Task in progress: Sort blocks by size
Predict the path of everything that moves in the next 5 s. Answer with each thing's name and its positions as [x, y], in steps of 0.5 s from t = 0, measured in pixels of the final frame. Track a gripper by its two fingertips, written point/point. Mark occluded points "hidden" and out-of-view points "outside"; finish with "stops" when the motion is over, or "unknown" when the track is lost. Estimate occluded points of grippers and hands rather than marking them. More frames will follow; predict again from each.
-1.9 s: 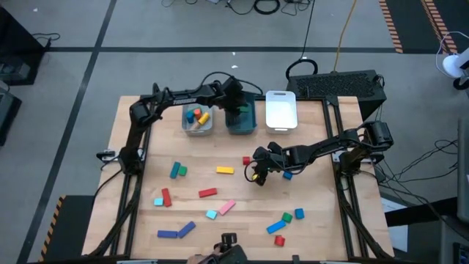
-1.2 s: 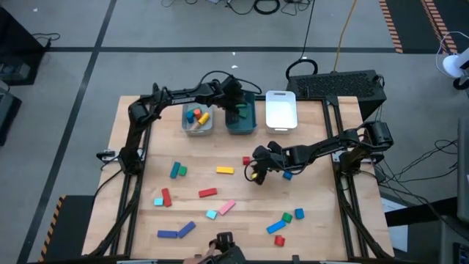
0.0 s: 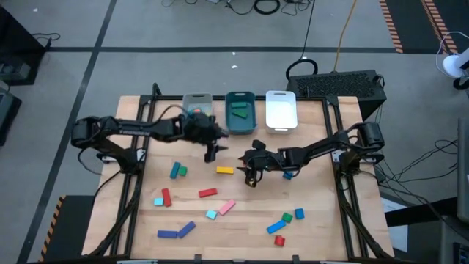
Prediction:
long yellow block: [225, 170] [225, 170] [225, 170] [225, 170] [224, 170] [223, 171] [222, 171] [223, 169] [223, 167] [227, 151] [232, 131]
robot's left gripper: [228, 138]/[228, 149] [226, 159]/[225, 170] [221, 162]/[221, 172] [221, 161]/[220, 172] [219, 165]/[219, 175] [220, 165]/[219, 175] [220, 166]/[219, 176] [221, 169]/[220, 176] [222, 168]/[221, 173] [225, 153]/[225, 158] [231, 129]/[232, 135]
robot's right gripper: [236, 167]/[238, 160] [233, 174]/[235, 166] [228, 175]/[231, 164] [229, 176]/[231, 167] [230, 173]/[230, 169] [228, 173]/[229, 169] [226, 173]/[226, 169] [226, 173]/[226, 169] [227, 176]/[228, 168] [245, 169]/[249, 160] [247, 171]/[250, 163]

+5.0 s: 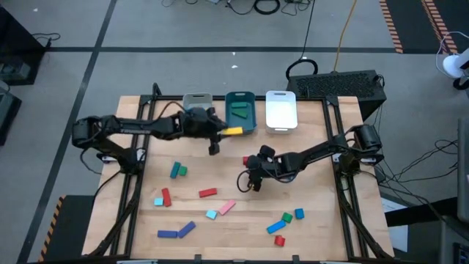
long yellow block: [232, 131] [238, 115] [241, 113] [239, 121] stops
robot's left gripper: [231, 129]/[232, 135] [238, 112]/[239, 117] [240, 111]/[241, 115] [239, 110]/[240, 116] [232, 106]/[233, 112] [215, 127]/[218, 133] [203, 154]/[207, 159] [191, 163]/[197, 167] [187, 165]/[192, 169] [170, 168]/[176, 172] [169, 169]/[177, 173]
robot's right gripper: [247, 171]/[250, 163] [247, 171]/[250, 163] [247, 171]/[250, 162] [247, 171]/[250, 162] [246, 171]/[250, 163] [238, 176]/[240, 166] [229, 167]/[231, 157] [229, 163]/[231, 154] [230, 159]/[231, 150] stops

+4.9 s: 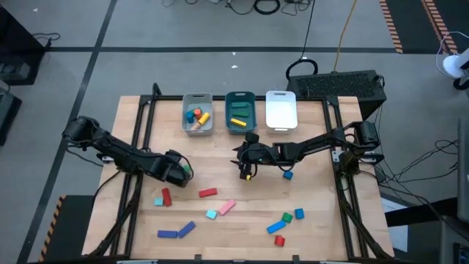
long teal block: hidden hidden [195, 156] [209, 137] [230, 114] [241, 106] stops
green cube: [185, 169] [185, 169] hidden [196, 169] stops
robot's left gripper: [172, 169]/[178, 173] [172, 169]/[179, 173] [184, 165]/[188, 168] [206, 133]/[209, 137] [228, 113]/[230, 117] [236, 105]/[238, 109] [238, 107]/[240, 111] [238, 105]/[240, 112] [235, 104]/[238, 110] [229, 117]/[231, 125] [205, 147]/[207, 155]
robot's right gripper: [231, 159]/[233, 150] [231, 159]/[233, 150] [234, 163]/[236, 154] [241, 180]/[243, 171] [248, 174]/[252, 166] [255, 171]/[259, 163] [254, 172]/[259, 164] [250, 169]/[254, 161] [249, 169]/[253, 161] [245, 174]/[248, 165] [238, 178]/[241, 169]

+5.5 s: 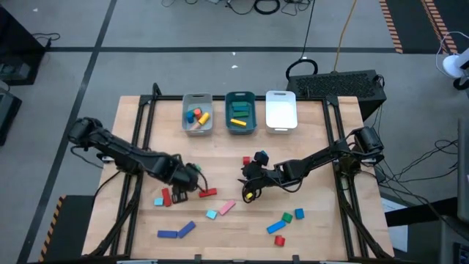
long red block: [166, 197] [166, 197] hidden hidden hidden hidden hidden hidden [230, 110] [236, 109] hidden
robot's left gripper: [183, 178]/[185, 186] [167, 185]/[174, 190] [164, 192]/[172, 193] [159, 194]/[171, 195] [163, 194]/[172, 195] [173, 190]/[178, 191] [193, 169]/[197, 171] [217, 127]/[220, 131] [237, 105]/[239, 109] [239, 106]/[241, 110] [242, 105]/[243, 110]
robot's right gripper: [238, 178]/[241, 169] [238, 178]/[241, 169] [242, 184]/[244, 175] [242, 187]/[244, 177] [241, 187]/[244, 177] [241, 187]/[244, 177] [241, 187]/[244, 177] [242, 186]/[244, 177] [245, 185]/[248, 176] [252, 178]/[256, 169] [252, 177]/[257, 169]

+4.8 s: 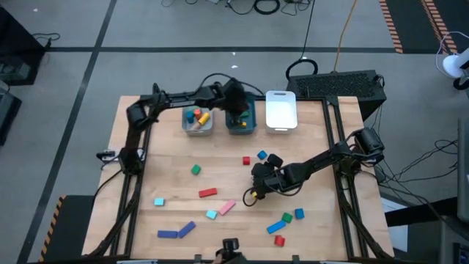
long red block: [207, 192] [207, 192] [207, 192] [207, 192] [207, 192] [207, 192] [207, 192] hidden hidden [245, 115] [246, 117]
robot's left gripper: [241, 107]/[242, 111] [242, 104]/[243, 111] [233, 115]/[234, 121] [218, 142]/[218, 149] [207, 173]/[207, 181] [208, 188]/[208, 196] [209, 188]/[209, 196] [212, 184]/[212, 189] [231, 148]/[231, 153] [244, 115]/[244, 120] [240, 113]/[241, 120]
robot's right gripper: [252, 177]/[257, 169] [252, 174]/[257, 166] [251, 175]/[255, 167] [247, 181]/[250, 172] [231, 188]/[232, 178] [231, 188]/[232, 179] [231, 188]/[233, 179] [245, 188]/[248, 180] [251, 182]/[255, 174] [251, 177]/[255, 169] [250, 175]/[254, 167]

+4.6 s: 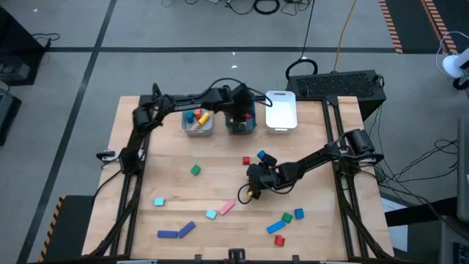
robot's left gripper: [244, 114]/[245, 119] [241, 113]/[242, 120] [234, 113]/[235, 121] [233, 140]/[235, 148] [230, 190]/[233, 199] [228, 200]/[233, 207] [228, 202]/[231, 208] [225, 181]/[227, 186] [227, 147]/[228, 151] [233, 114]/[233, 119] [239, 105]/[239, 110]
robot's right gripper: [251, 176]/[255, 168] [250, 174]/[254, 166] [249, 173]/[253, 165] [249, 165]/[254, 157] [253, 163]/[259, 156] [253, 166]/[258, 159] [253, 168]/[259, 160] stops

